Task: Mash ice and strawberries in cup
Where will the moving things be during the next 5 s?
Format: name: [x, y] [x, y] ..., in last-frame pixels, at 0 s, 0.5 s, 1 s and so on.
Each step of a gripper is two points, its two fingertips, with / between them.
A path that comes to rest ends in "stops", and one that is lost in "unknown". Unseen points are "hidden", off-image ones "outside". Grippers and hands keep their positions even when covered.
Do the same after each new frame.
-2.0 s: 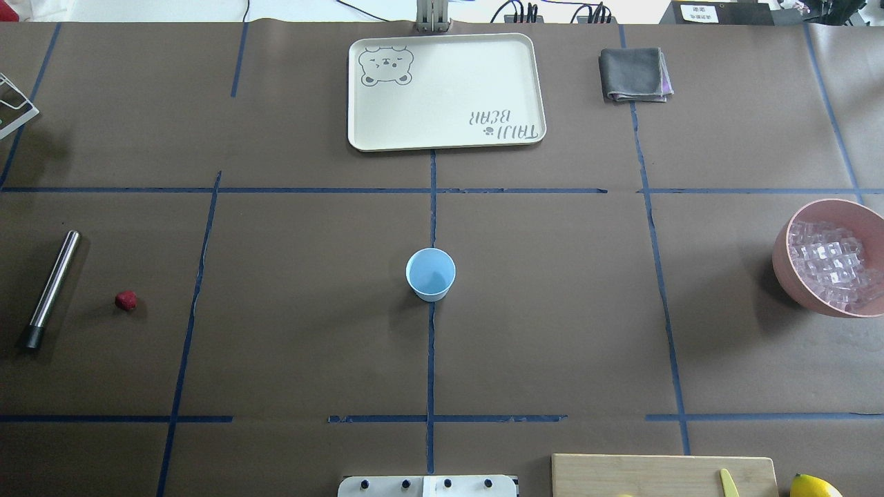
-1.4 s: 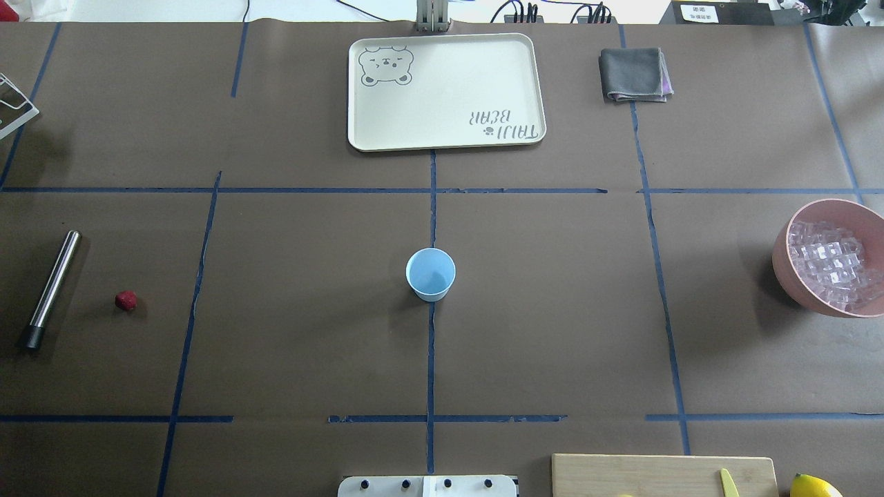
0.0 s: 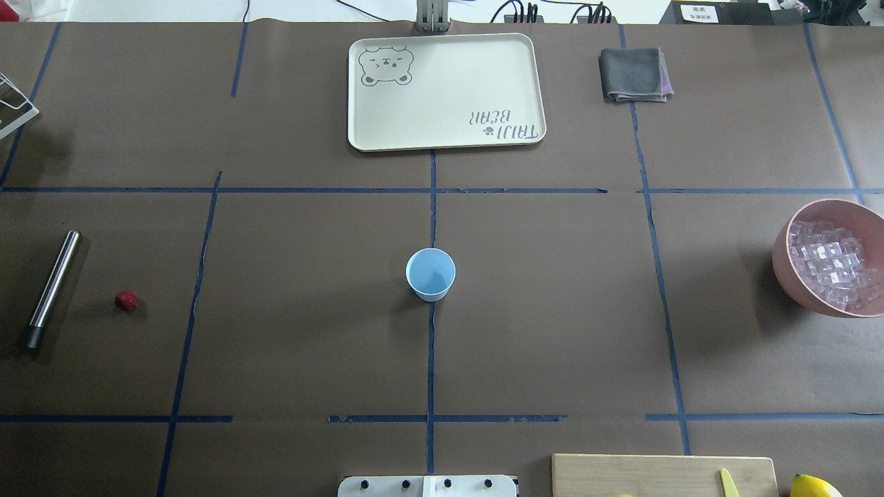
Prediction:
clear ice cube: [836, 277] [836, 277] [836, 277] [836, 278] [836, 278] [830, 273] [762, 250] [574, 248] [459, 257] [441, 267] [437, 278]
robot's right gripper: outside [842, 264]/outside [824, 270]/[876, 284] [816, 276]/[865, 289] [817, 276]/[852, 285] [821, 275]/[837, 279] [758, 248]/[772, 253] [568, 244]/[582, 252] [443, 254]/[457, 262] [424, 271]/[438, 279] [417, 252]/[463, 280]

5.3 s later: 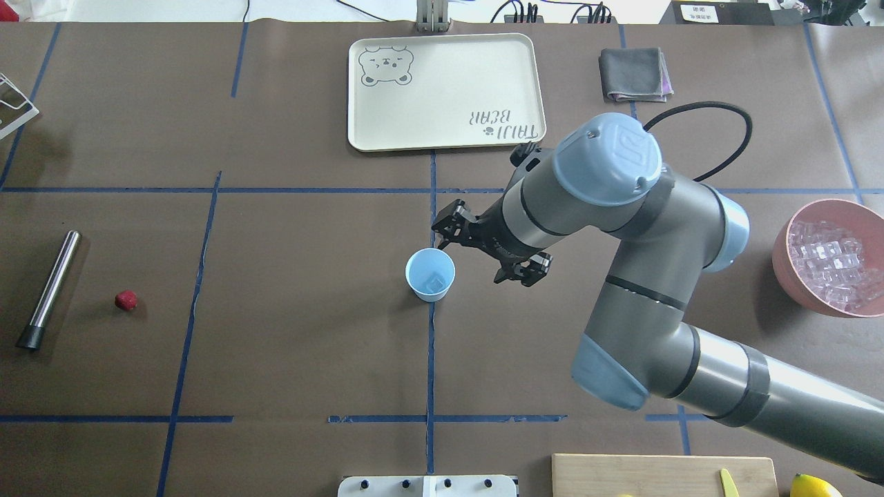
clear ice cube: [826, 264] hidden [826, 264] [826, 264] [826, 264] [826, 264] [826, 264] [826, 264] [825, 265] [809, 253] [723, 226]
robot's right gripper: [442, 245]/[492, 276] [542, 225]/[593, 253] [690, 228]/[744, 235] [800, 237]/[851, 228] [819, 250]/[868, 240] [820, 256]/[869, 247] [816, 261]/[864, 253] [817, 268]/[845, 262] [819, 270]/[833, 267] [809, 261]/[823, 259] [729, 220]/[743, 221]

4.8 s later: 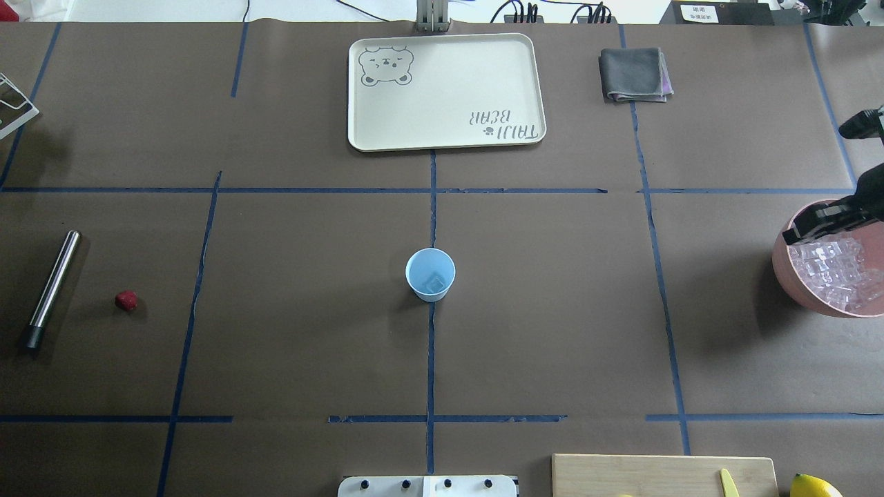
clear ice cube: [794, 240] [641, 218] [487, 244] [448, 259] [432, 271] [425, 283] stops
robot's right gripper: [785, 243]/[799, 241] [620, 214]/[635, 218] [477, 241]/[492, 247] [436, 256]/[451, 262] [416, 256]/[448, 267] [449, 234]/[501, 255] [631, 202]/[682, 222] [775, 216]/[828, 232] [826, 245]/[883, 258] [812, 244]/[865, 256] [806, 251]/[853, 260]

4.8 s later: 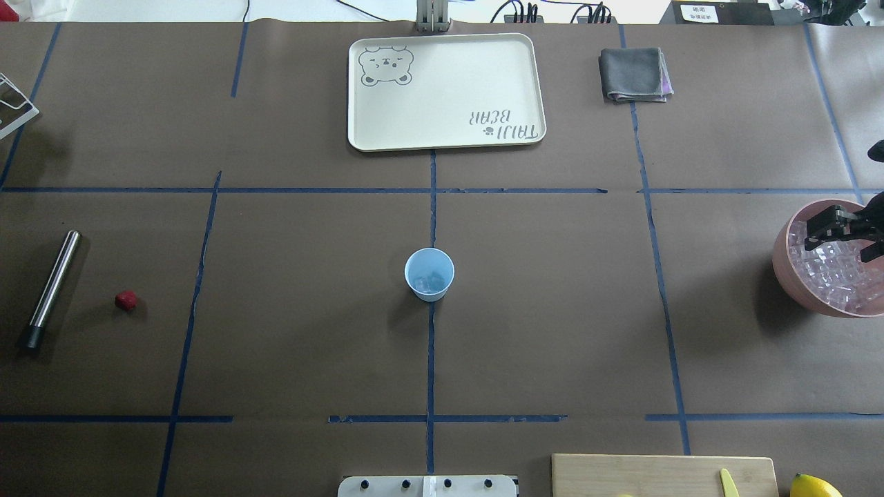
clear ice cube: [826, 248] [826, 247] [826, 246] [826, 244] [684, 246] [529, 248] [446, 263] [435, 272] stops
robot's left gripper: outside outside outside outside outside outside outside outside outside outside/[47, 273] [82, 284]/[132, 285]
robot's right gripper: [805, 248]/[856, 258] [807, 252]/[851, 261] [815, 255]/[834, 259] [809, 237]/[829, 241] [721, 218]/[740, 224] [516, 234]/[534, 244] [430, 258]/[448, 268] [422, 264]/[445, 276] [414, 246]/[464, 274] [528, 203]/[580, 232] [701, 185]/[755, 203]

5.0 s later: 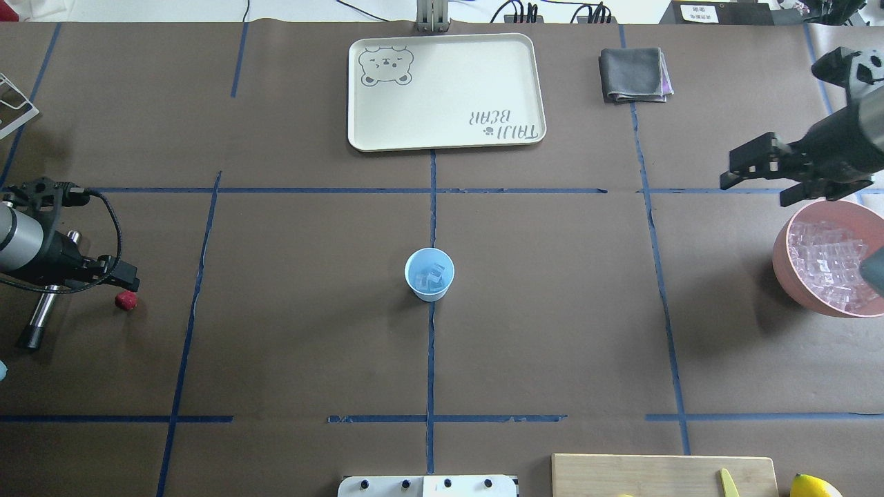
red strawberry: [126, 300] [126, 300] [126, 300] [177, 282] [274, 261] [384, 256] [430, 262] [439, 279] stops
robot's left gripper: [84, 285]/[135, 286] [94, 291]/[145, 293] [102, 296]/[150, 299] [132, 297]/[149, 298] [269, 258]/[285, 255] [392, 259]/[408, 252] [423, 263]/[441, 257] [406, 260]/[444, 247] [283, 217]/[319, 208] [112, 216]/[145, 220] [50, 230]/[88, 237]
robot's right gripper: [713, 185]/[768, 202] [800, 183]/[858, 190] [838, 180]/outside [850, 177]/outside outside outside outside outside outside outside outside

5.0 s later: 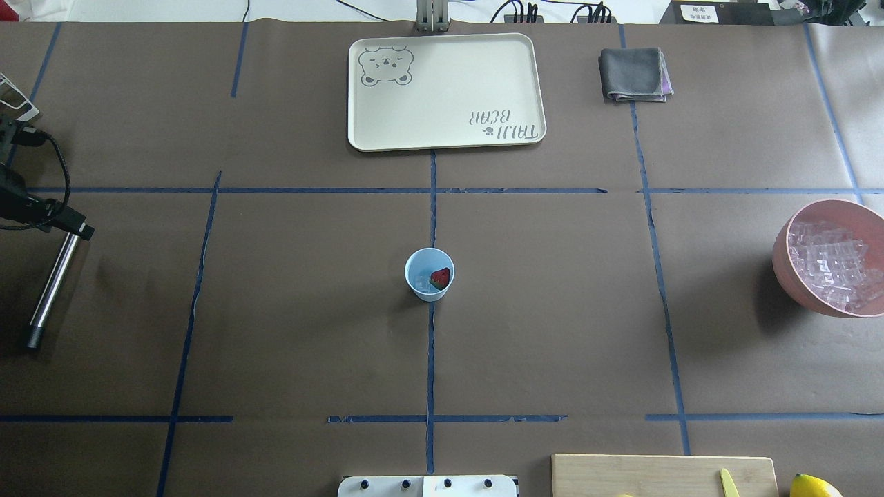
steel muddler with black tip: [51, 290] [51, 290] [51, 290] [51, 290] [66, 285] [132, 265] [271, 226] [364, 200] [419, 191] [422, 205] [426, 220]
robot's left gripper: [49, 231]/[87, 237] [37, 232]/[80, 236] [49, 243]/[91, 247] [53, 248]/[91, 252] [70, 249]/[85, 251] [138, 221]/[150, 222] [291, 178]/[305, 180] [396, 143]/[412, 150] [423, 144]/[439, 155] [423, 172]/[438, 184] [425, 181]/[439, 192]

